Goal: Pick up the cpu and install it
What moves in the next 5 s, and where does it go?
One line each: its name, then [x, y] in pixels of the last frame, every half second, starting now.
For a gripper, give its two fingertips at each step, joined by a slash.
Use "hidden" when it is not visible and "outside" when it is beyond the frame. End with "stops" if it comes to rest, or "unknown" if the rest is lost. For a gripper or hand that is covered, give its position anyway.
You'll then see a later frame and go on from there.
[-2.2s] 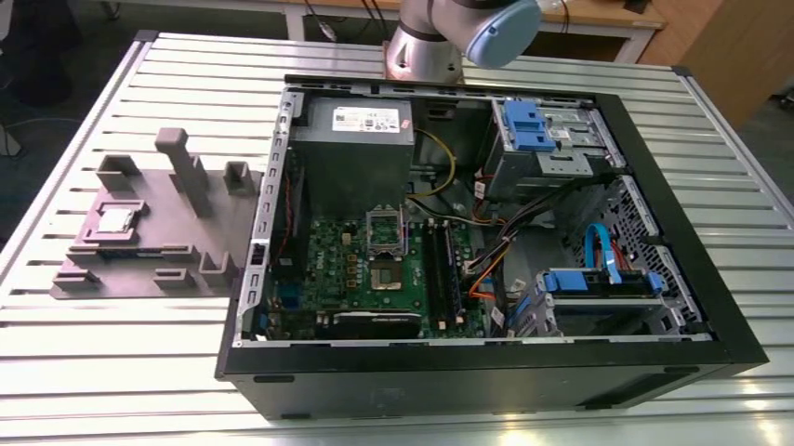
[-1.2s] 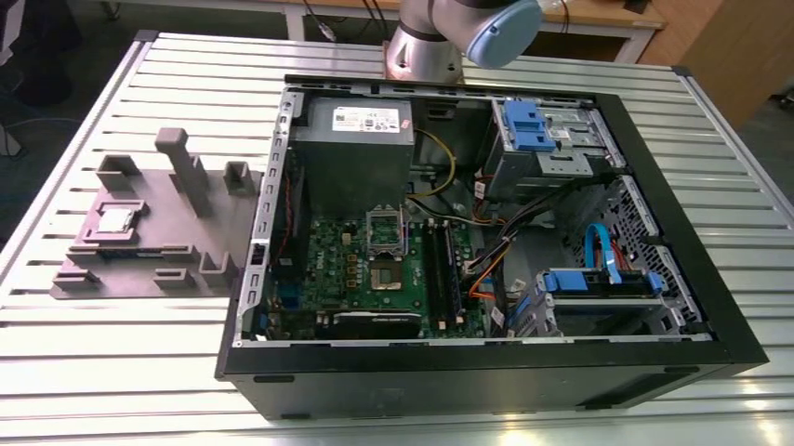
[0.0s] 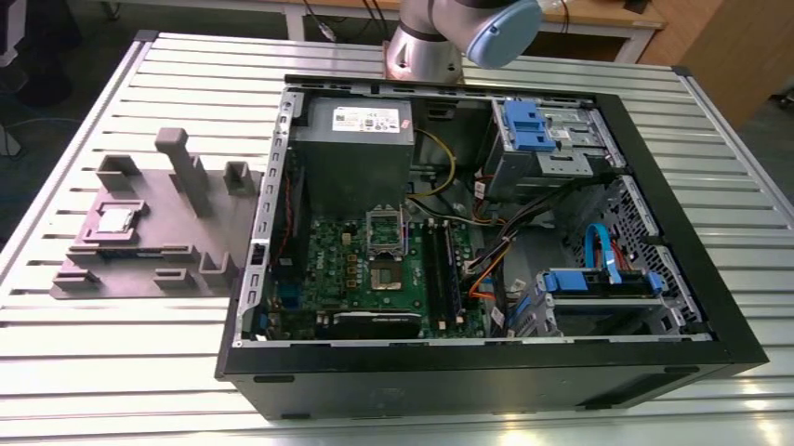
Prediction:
gripper: [17, 93]/[10, 93] [21, 94]/[6, 93] [28, 94]/outside stops

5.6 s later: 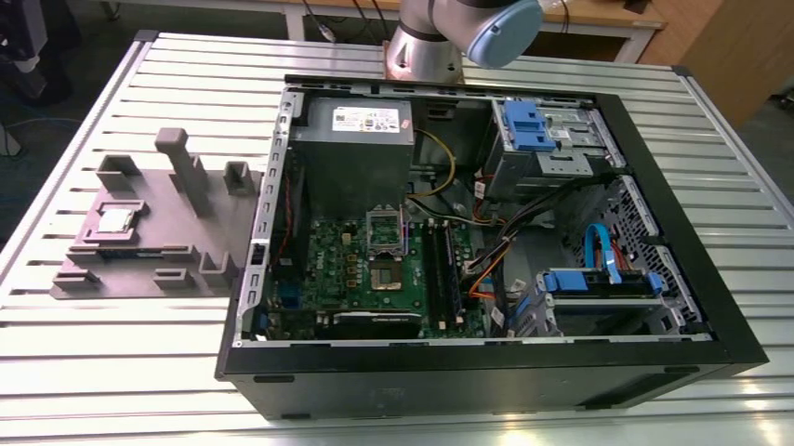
gripper: [37, 98]/outside [41, 101]/outside [49, 107]/outside [51, 110]/outside [51, 110]/outside [54, 113]/outside [60, 121]/[7, 122] [63, 127]/[10, 127] [70, 133]/[19, 134] stops

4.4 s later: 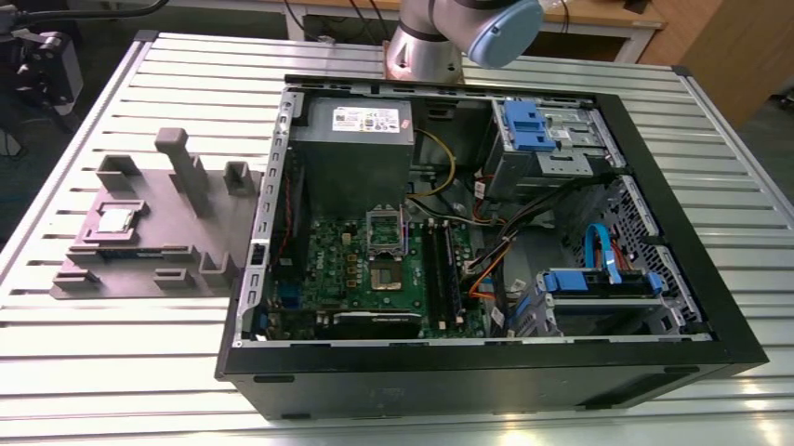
gripper: [72, 135]/[21, 136] [72, 135]/[21, 136] [73, 137]/[22, 138] [76, 141]/[25, 142] [77, 143]/[27, 144] [77, 144]/[27, 144] [79, 146]/[29, 146] [83, 150]/[34, 151] [84, 152]/[35, 153] [85, 152]/[36, 153] [89, 157]/[41, 158]

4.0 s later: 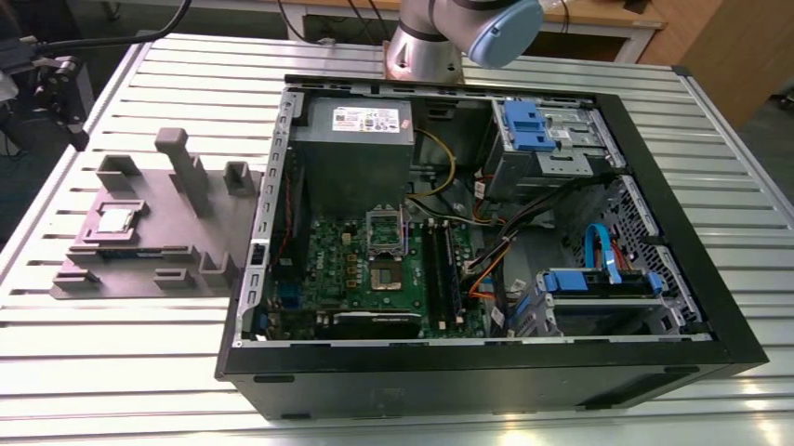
gripper: [84, 152]/[35, 153] [85, 152]/[36, 153] [89, 157]/[41, 158] [94, 162]/[47, 163] [101, 166]/[48, 167] [103, 165]/[44, 167] [106, 168]/[47, 170] [109, 174]/[52, 175] [112, 178]/[55, 180] [114, 182]/[58, 184] [116, 185]/[61, 187]

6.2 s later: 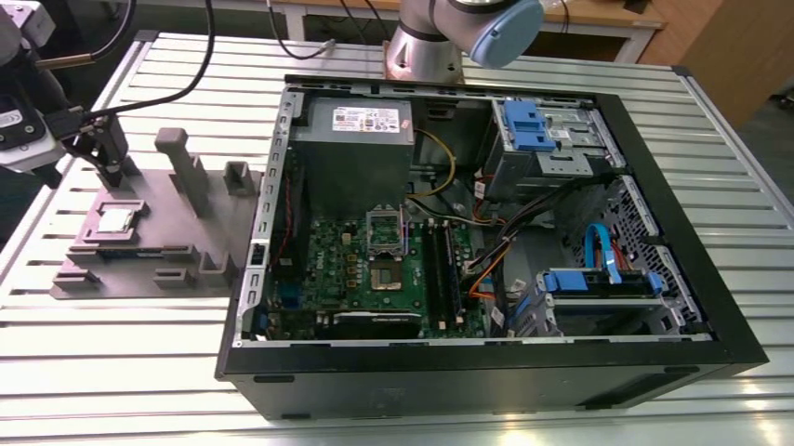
gripper: [118, 187]/[63, 189] [119, 189]/[64, 190] [121, 191]/[66, 193] [122, 193]/[68, 195] [123, 194]/[69, 196] [124, 196]/[70, 197] [125, 198]/[71, 199] [126, 200]/[73, 201] [128, 202]/[76, 203] stops

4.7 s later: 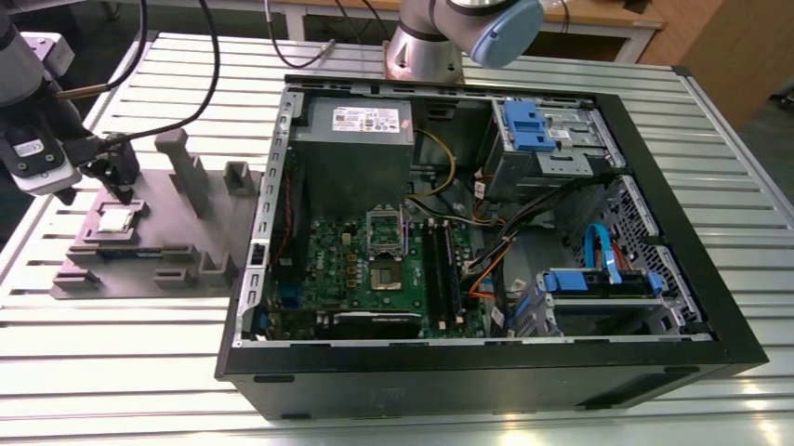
gripper: [130, 204]/[77, 205] [131, 207]/[79, 208] [133, 210]/[81, 211] [135, 212]/[84, 213] [137, 216]/[87, 217] [138, 216]/[88, 217] [138, 216]/[88, 217] [139, 218]/[89, 219] stops

